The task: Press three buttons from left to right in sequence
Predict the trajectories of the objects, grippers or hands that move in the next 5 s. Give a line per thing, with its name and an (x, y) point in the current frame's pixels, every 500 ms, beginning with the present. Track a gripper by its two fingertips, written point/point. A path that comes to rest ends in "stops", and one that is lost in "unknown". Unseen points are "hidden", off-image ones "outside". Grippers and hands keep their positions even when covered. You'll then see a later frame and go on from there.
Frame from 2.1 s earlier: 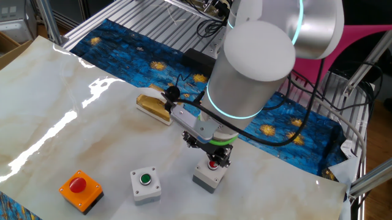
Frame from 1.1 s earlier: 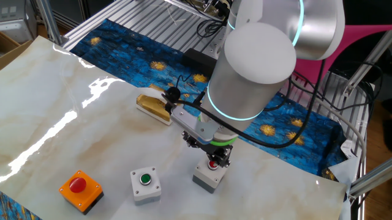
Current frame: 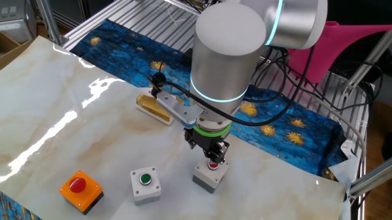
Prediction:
gripper: (213, 161)/(196, 148) (212, 161)/(196, 148) (212, 161)/(196, 148) (213, 161)/(197, 147) (215, 159)/(200, 146) (214, 160)/(199, 146) (212, 162)/(197, 148) (212, 162)/(198, 148) (212, 156)/(198, 143) (202, 154)/(186, 141) (188, 151)/(177, 143)

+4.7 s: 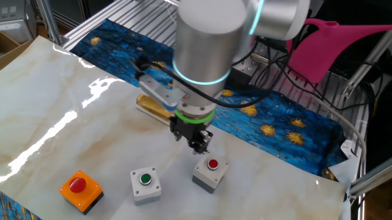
gripper: (197, 152)/(181, 140) (181, 150)/(175, 146) (164, 152)/(164, 152) (160, 156)/(160, 156) (157, 164)/(157, 164) (151, 171)/(151, 171) (148, 176)/(148, 176) (145, 176)/(145, 176) (145, 176)/(145, 176) (148, 180)/(138, 173) (141, 178)/(129, 170)

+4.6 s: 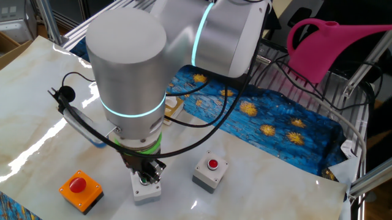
gripper: (147, 180)/(137, 173) (140, 178)/(128, 170) (141, 178)/(129, 170) (143, 177)/(130, 169) (143, 177)/(130, 169) (144, 177)/(132, 170) (144, 177)/(132, 170) (144, 178)/(133, 170) (144, 179)/(132, 171) (142, 171)/(130, 163) (132, 168)/(121, 162)

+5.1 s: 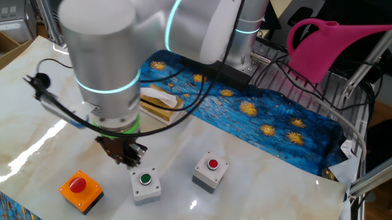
gripper: (130, 167)/(119, 162) (122, 167)/(122, 167) stops

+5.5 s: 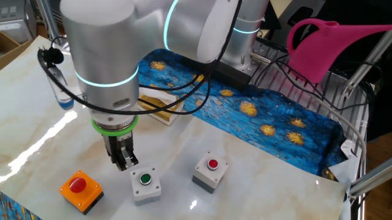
gripper: (123, 169)/(123, 169) (121, 170)/(121, 170) (123, 167)/(123, 167) (117, 165)/(117, 165) (100, 172)/(100, 172) (83, 177)/(83, 177) (75, 180)/(75, 180) (76, 179)/(76, 179) (77, 184)/(77, 184) (78, 188)/(78, 188) (76, 188)/(76, 188)

